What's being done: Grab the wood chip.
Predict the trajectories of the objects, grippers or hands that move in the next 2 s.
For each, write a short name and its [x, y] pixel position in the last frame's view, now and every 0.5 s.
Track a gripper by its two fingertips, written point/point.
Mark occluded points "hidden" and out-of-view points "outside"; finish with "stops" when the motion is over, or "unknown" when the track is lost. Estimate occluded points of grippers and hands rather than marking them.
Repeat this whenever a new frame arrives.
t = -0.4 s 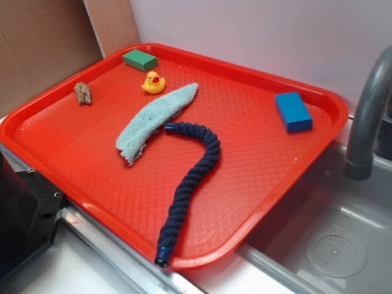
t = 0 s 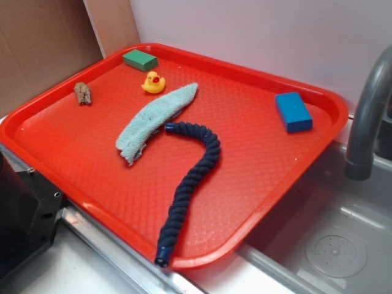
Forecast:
brown wood chip: [83, 94] [83, 94] [83, 94] [92, 88] [97, 86]
robot's right gripper: outside [24, 42]/[68, 50] [56, 75]/[98, 68] [78, 100]/[116, 92] [85, 97]/[110, 93]

